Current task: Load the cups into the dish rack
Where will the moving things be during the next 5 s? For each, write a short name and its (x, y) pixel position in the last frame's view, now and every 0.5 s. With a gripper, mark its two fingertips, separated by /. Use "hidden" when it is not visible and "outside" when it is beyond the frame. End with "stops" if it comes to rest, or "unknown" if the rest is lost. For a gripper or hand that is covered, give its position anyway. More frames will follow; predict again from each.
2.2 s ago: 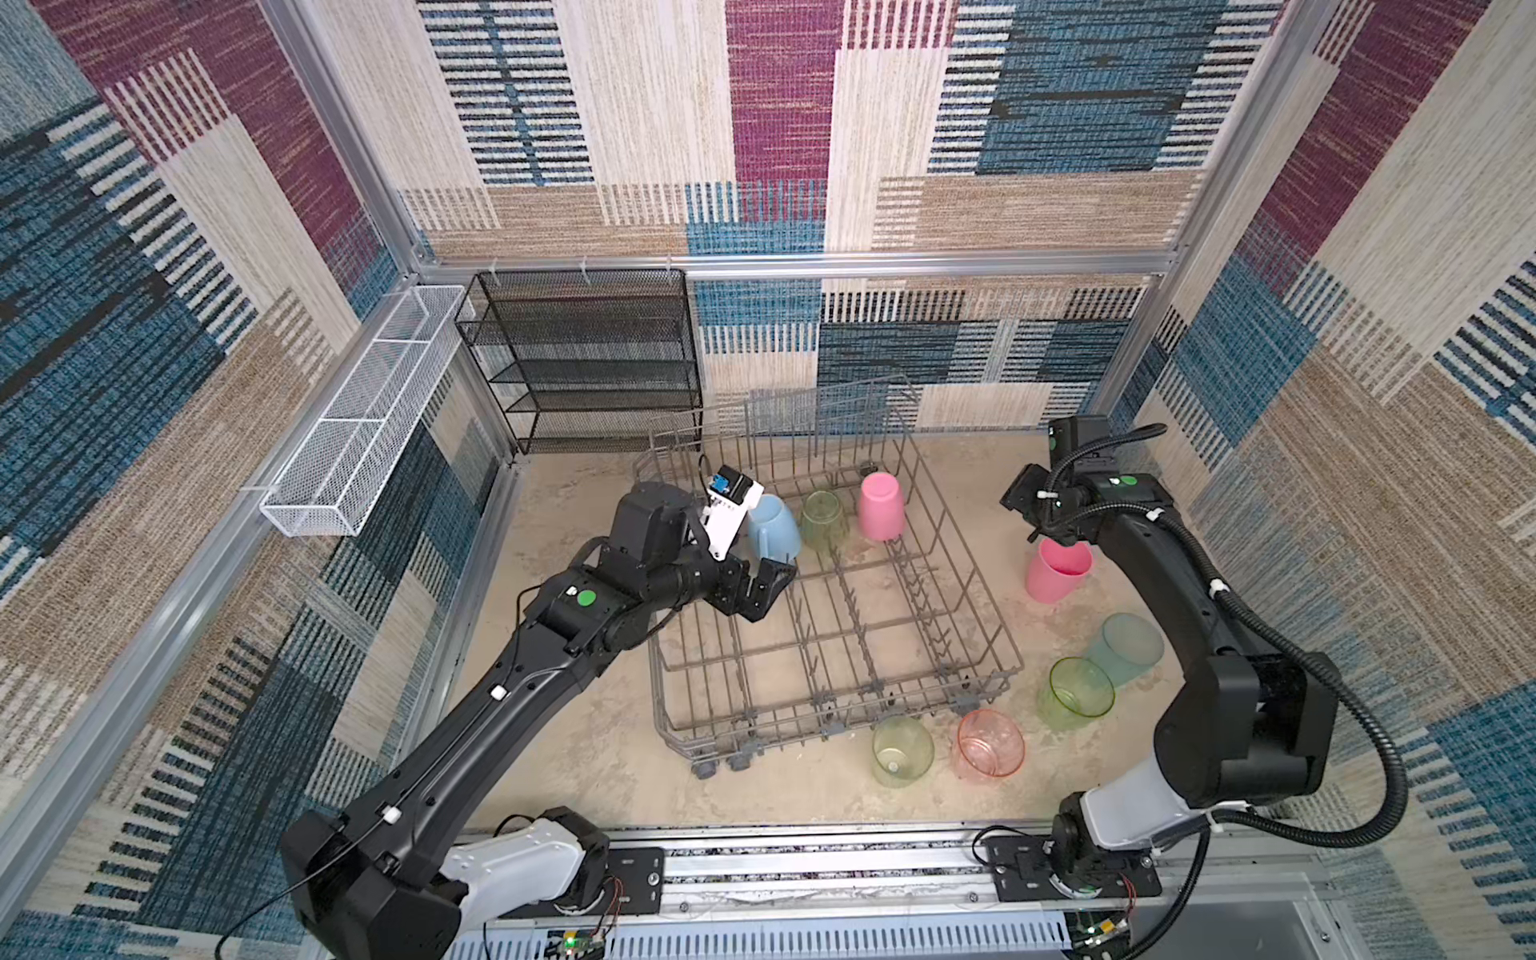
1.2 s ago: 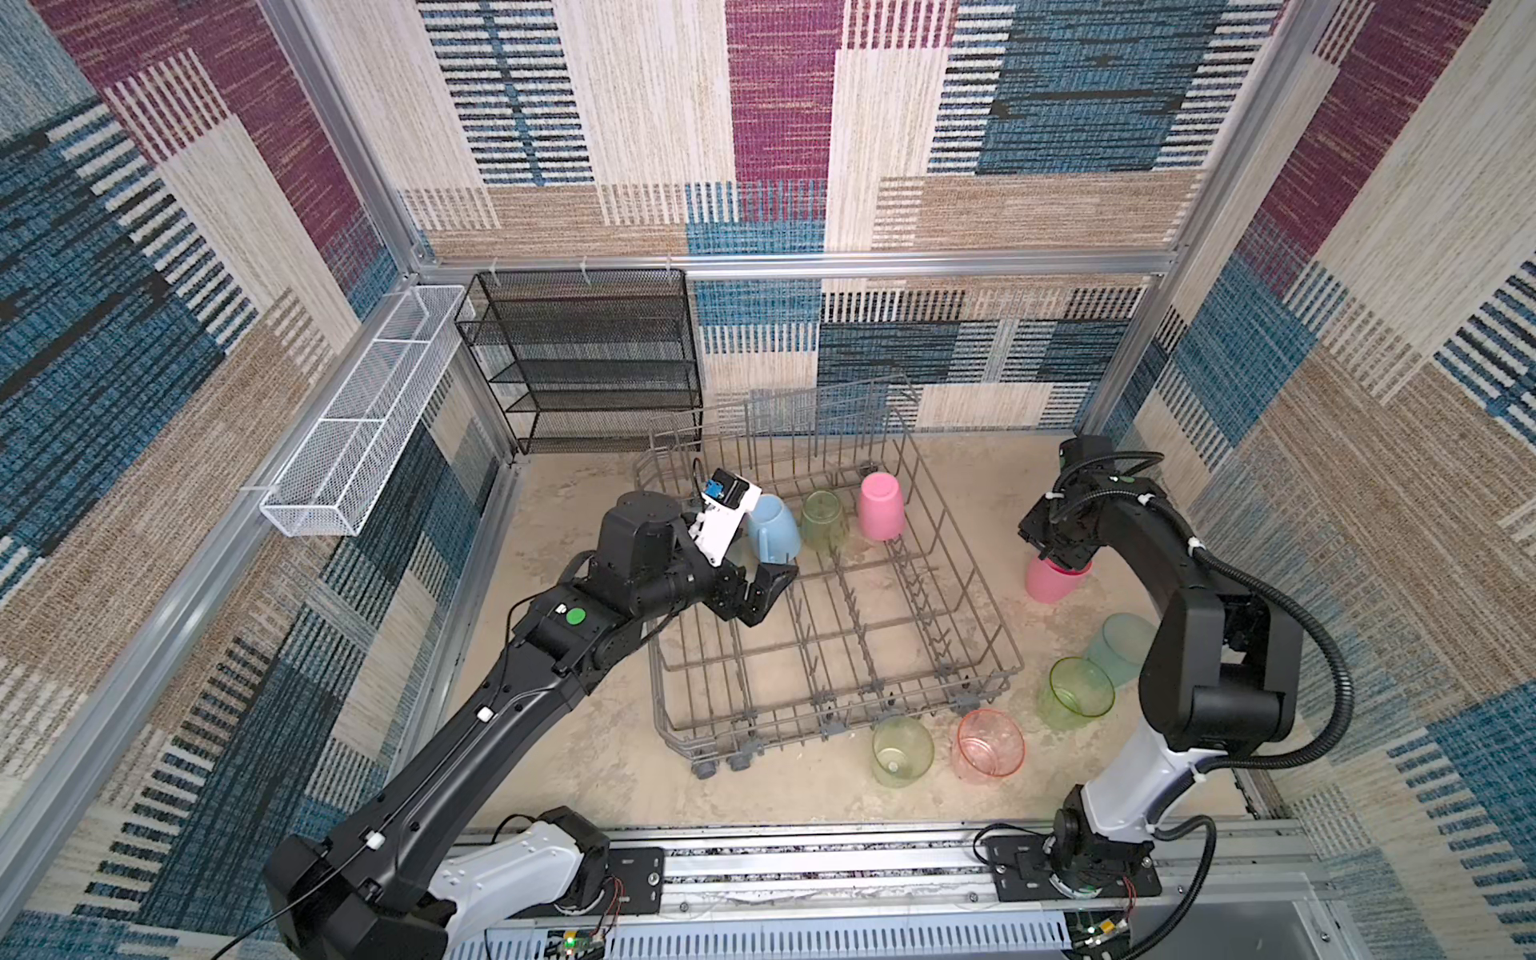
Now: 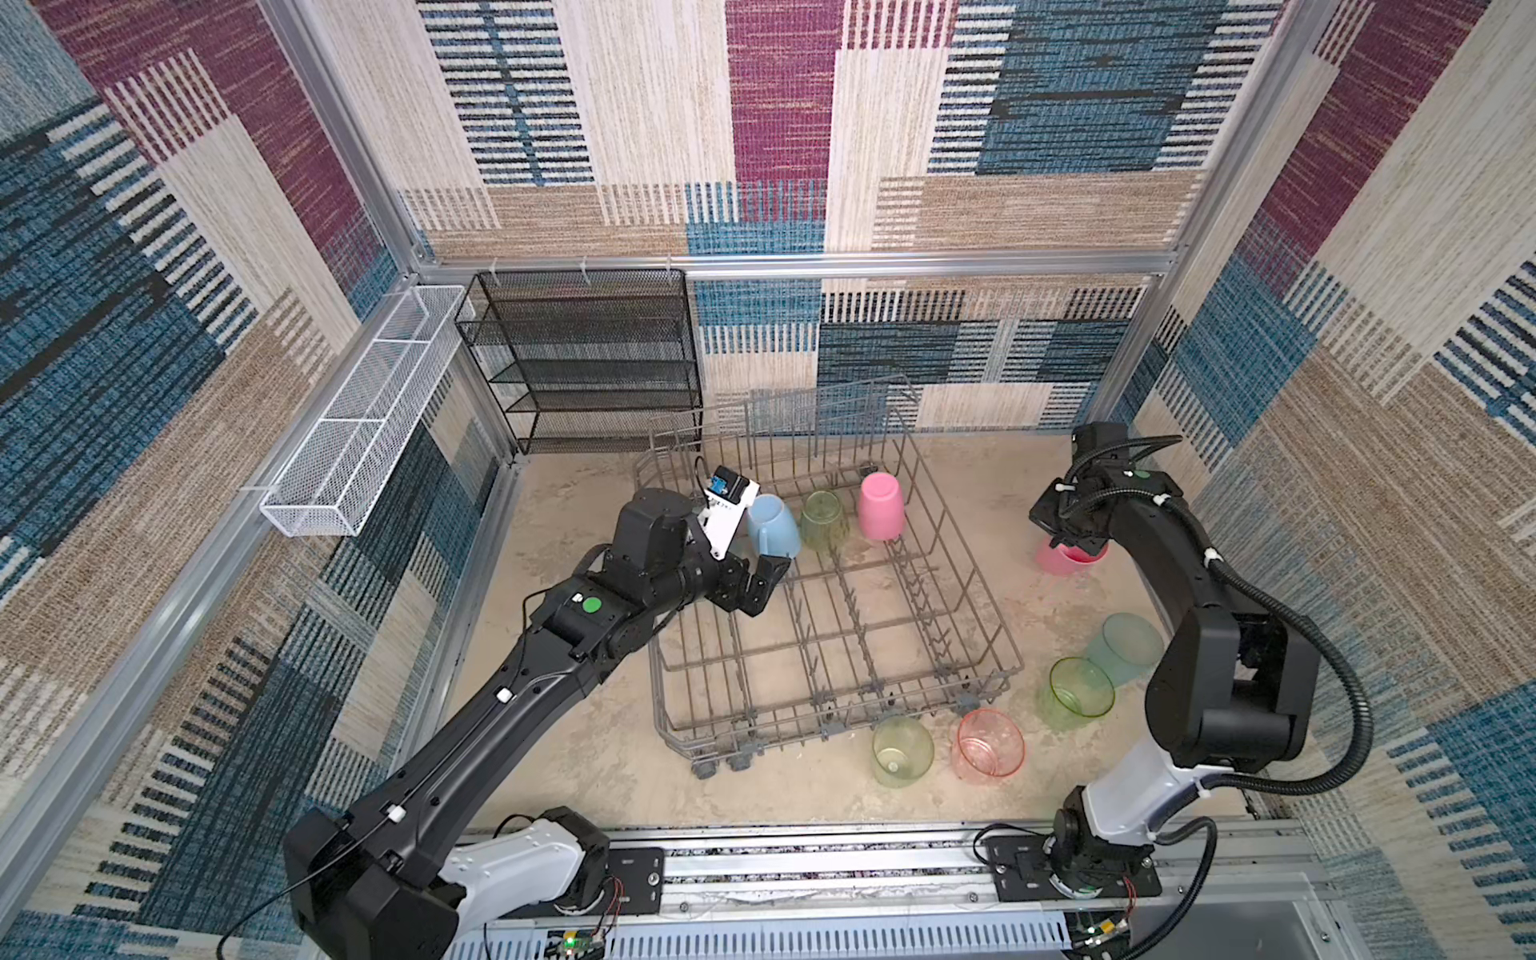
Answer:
pink plastic cup: (1070, 547) (1061, 499) hidden (941, 427) (919, 433) (889, 447) (866, 468) (852, 482) stops
robot's left gripper: (731, 530)/(788, 563) (722, 524)/(780, 554) (706, 520)/(766, 543) (685, 516)/(748, 523) (687, 492)/(747, 474) (730, 498)/(769, 453) (764, 503)/(791, 449) (780, 500)/(798, 441) (802, 493)/(817, 433) (802, 506)/(820, 446) (826, 503)/(837, 449)
robot's right gripper: (1054, 525)/(1056, 527) (1047, 481)/(1049, 482) (1022, 431)/(1025, 433) (963, 418)/(965, 418) (902, 432)/(904, 431) (885, 459)/(887, 458) (868, 489)/(869, 488) (854, 503)/(855, 502) stops

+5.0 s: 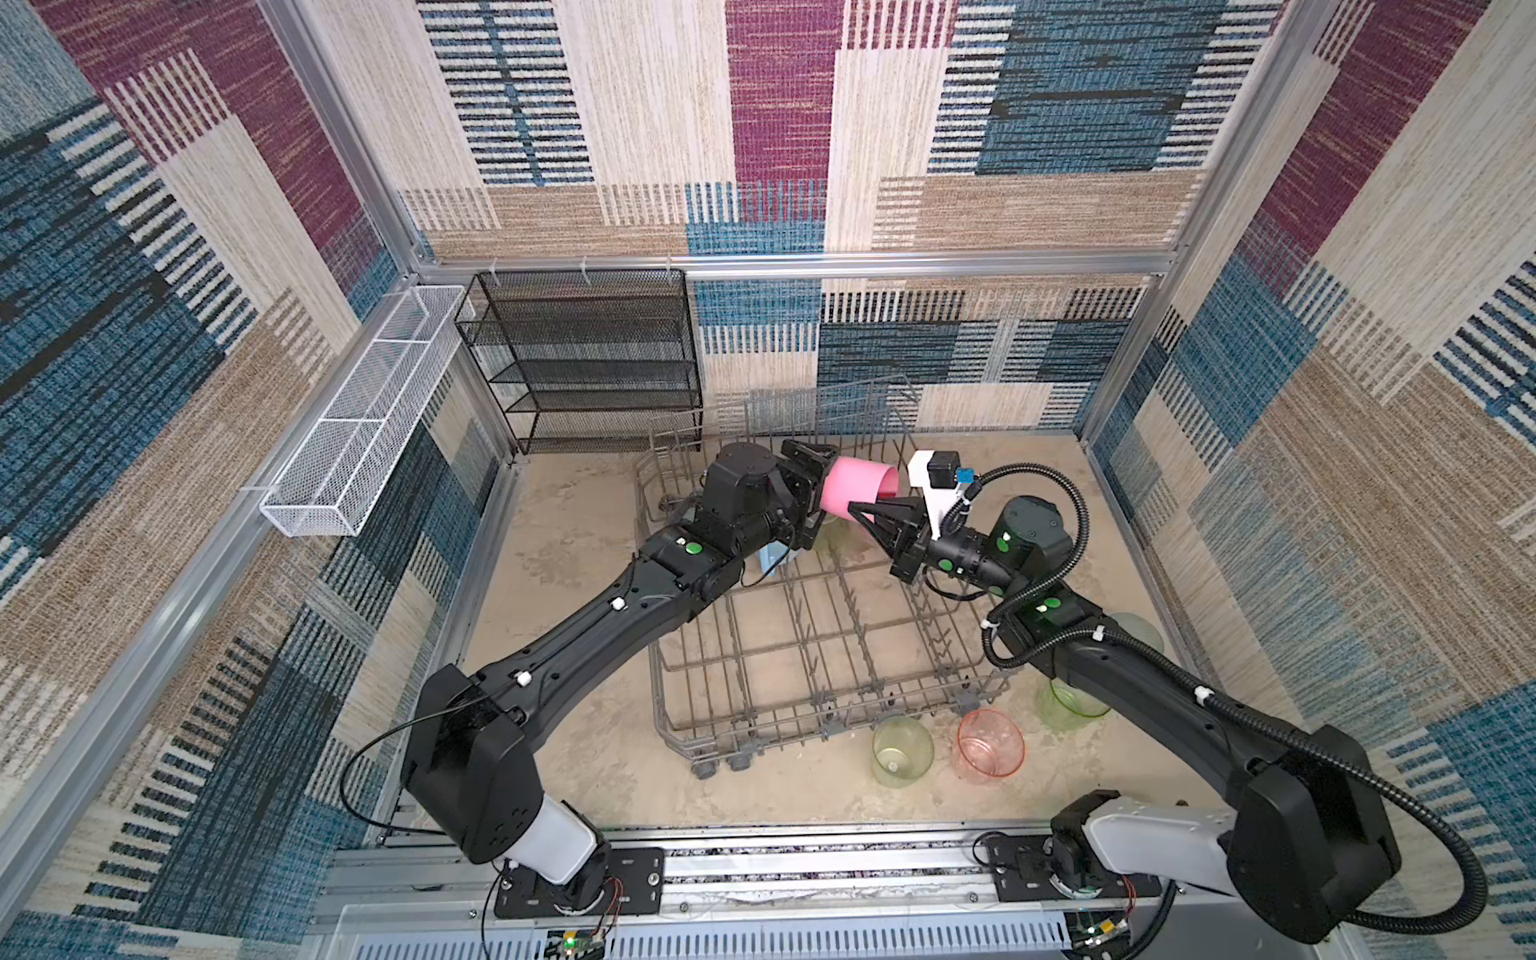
pink plastic cup: (852, 485) (852, 485) (814, 490) (776, 495) hidden hidden hidden hidden (718, 568) stops
robot's left gripper: (826, 503)/(837, 449) (837, 493)/(845, 448) (829, 493)/(836, 449) (770, 491)/(782, 450) (681, 513)/(717, 480) (668, 517)/(717, 499) (692, 529)/(742, 523) (695, 543)/(744, 540) stops

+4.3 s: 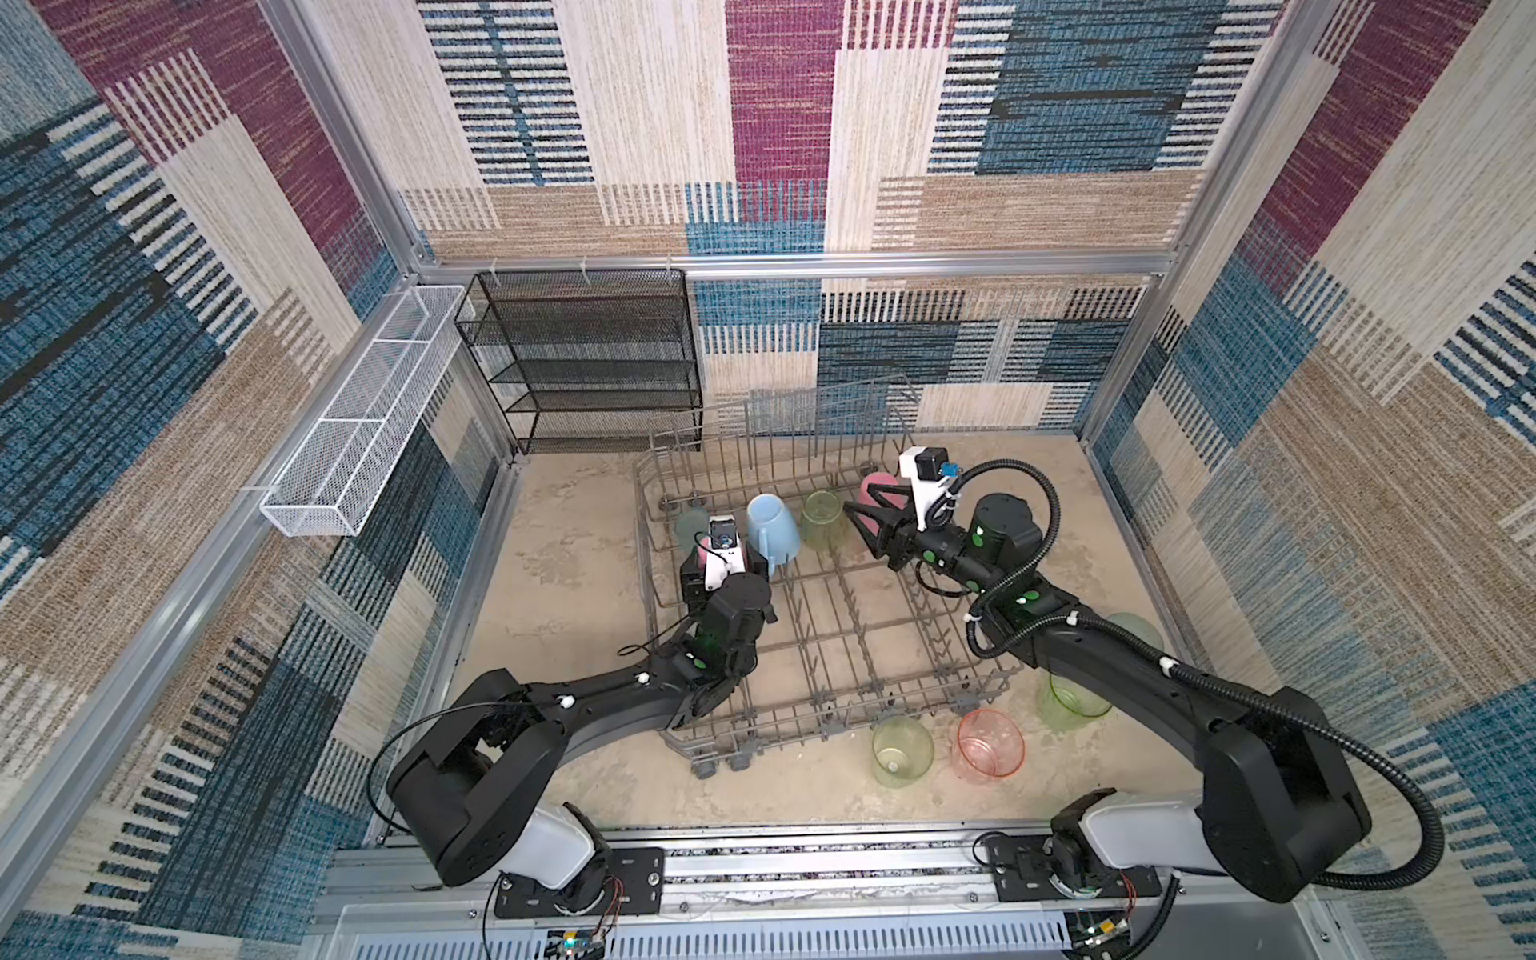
robot's left gripper: (697, 550)/(744, 546) (694, 547)/(742, 543) (691, 537)/(739, 535) (689, 530)/(738, 526) (689, 522)/(738, 517) (686, 536)/(733, 532) (683, 558)/(730, 554) (689, 577)/(736, 575) (696, 578)/(753, 579) (689, 558)/(756, 561) (715, 533)/(781, 555)
robot's right gripper: (845, 506)/(867, 490) (844, 506)/(865, 490) (844, 506)/(865, 490) (843, 507)/(865, 491) (842, 508)/(864, 492) (841, 509)/(863, 493) (841, 509)/(863, 493) (841, 509)/(863, 493) (841, 486)/(866, 473) (863, 469)/(895, 468) (964, 457)/(998, 475)

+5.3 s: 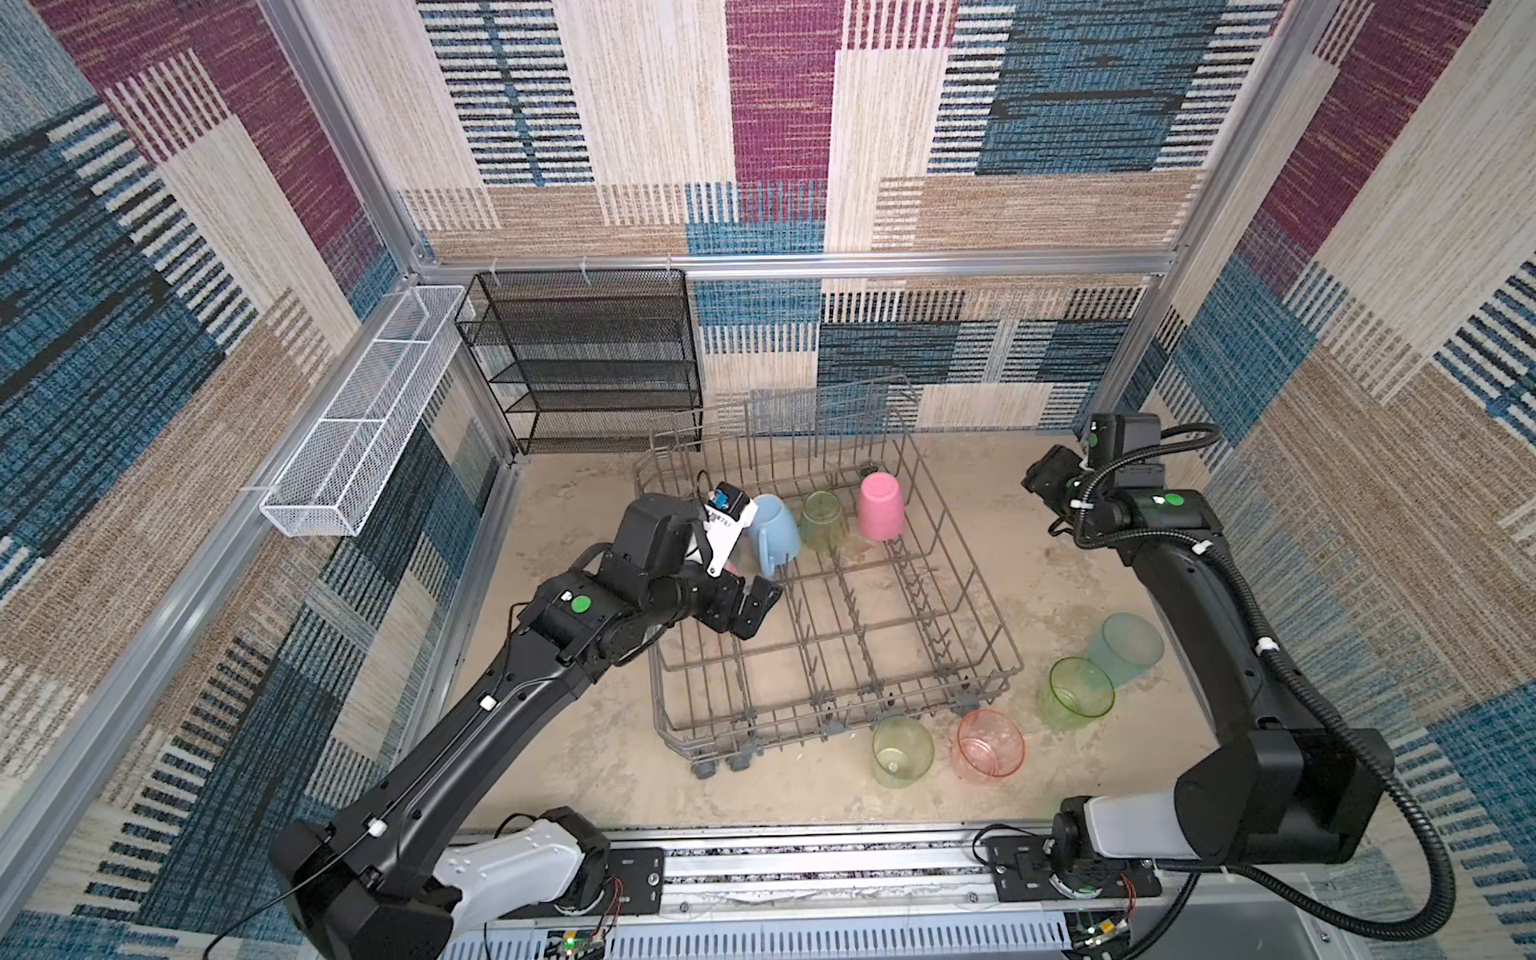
translucent teal cup: (1121, 648) (1121, 648) (1121, 648) (1121, 648) (1121, 648) (1124, 613) (1127, 569) (1130, 526) (1032, 425) (924, 425) (898, 456)
robot's left gripper: (722, 559)/(780, 592) (737, 553)/(782, 585) (728, 542)/(774, 573) (727, 542)/(772, 573) (728, 543)/(773, 574) (729, 542)/(774, 573) (730, 543)/(774, 572) (716, 535)/(765, 562) (703, 530)/(756, 552) (699, 516)/(754, 518) (736, 497)/(774, 467)
robot's right gripper: (1032, 469)/(1064, 496) (1106, 522)/(1134, 554) (1109, 555)/(1133, 587) (1100, 585)/(1124, 617) (1096, 605)/(1116, 632) (1100, 620)/(1106, 627) (1116, 587)/(1117, 589) (1129, 503)/(1131, 505) (1032, 411)/(1033, 412) (926, 429)/(928, 429) (909, 477)/(910, 476)

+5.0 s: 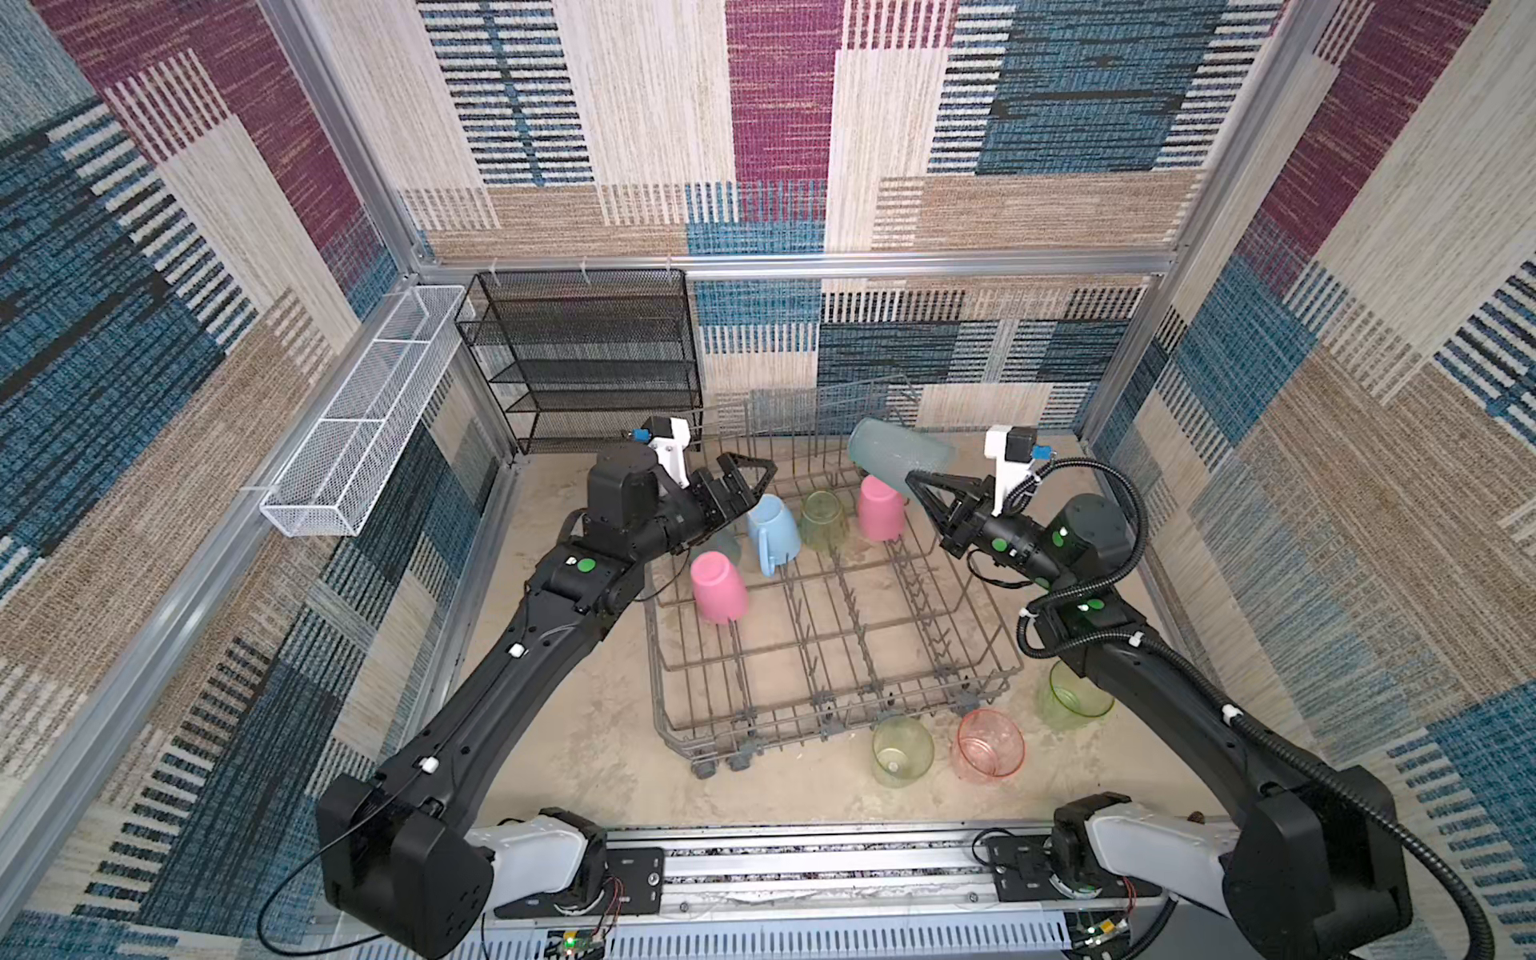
translucent teal cup: (898, 456) (888, 468) (886, 472) (886, 473) (886, 474) (886, 475) (864, 480) (811, 497) (801, 531) (791, 565) hidden
robot's left gripper: (735, 497)/(774, 467) (797, 472)/(823, 435) (825, 468)/(844, 427) (854, 477)/(872, 437) (866, 475)/(881, 439) (865, 472)/(879, 441) (838, 471)/(853, 443) (774, 480)/(803, 457) (749, 501)/(793, 494) (765, 529)/(811, 535) (766, 542)/(811, 550)

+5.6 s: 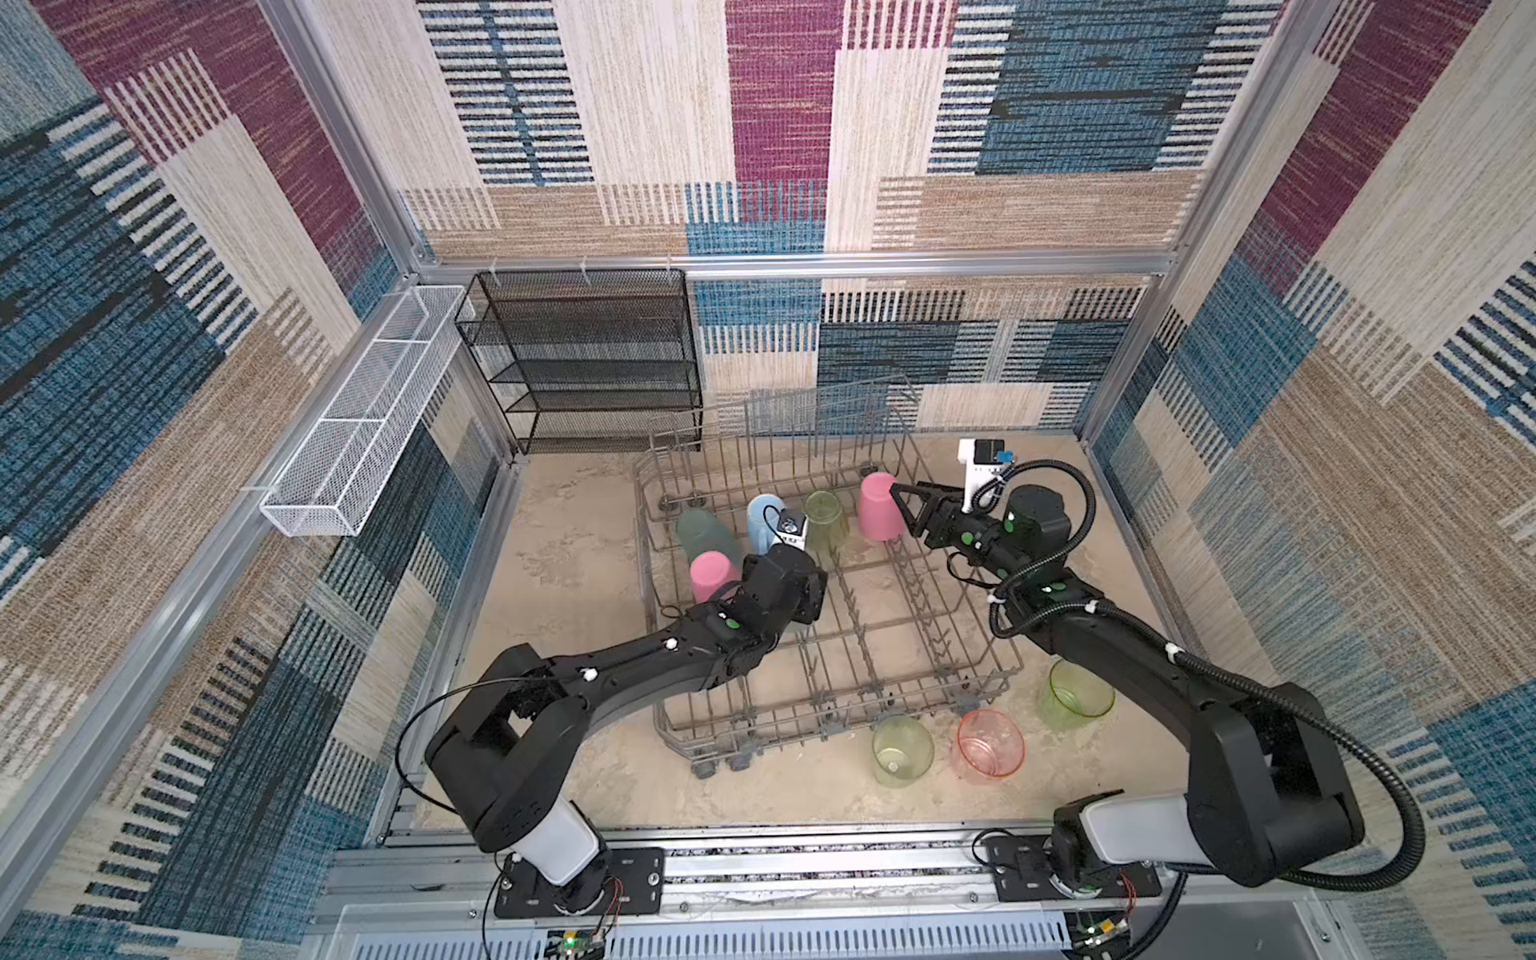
robot's left gripper: (774, 560)/(817, 571) (774, 564)/(822, 578) (766, 548)/(827, 563) (780, 517)/(846, 539) (771, 556)/(827, 600) stops
robot's right gripper: (892, 487)/(915, 486) (899, 482)/(925, 487) (919, 472)/(947, 486) (1000, 497)/(1025, 526) (1045, 531)/(1073, 567) (1057, 595)/(1087, 630) (1049, 642)/(1076, 673) (1044, 665)/(1066, 690) (1051, 676)/(1061, 686) (1057, 680)/(1059, 683) (1068, 633)/(1070, 636)

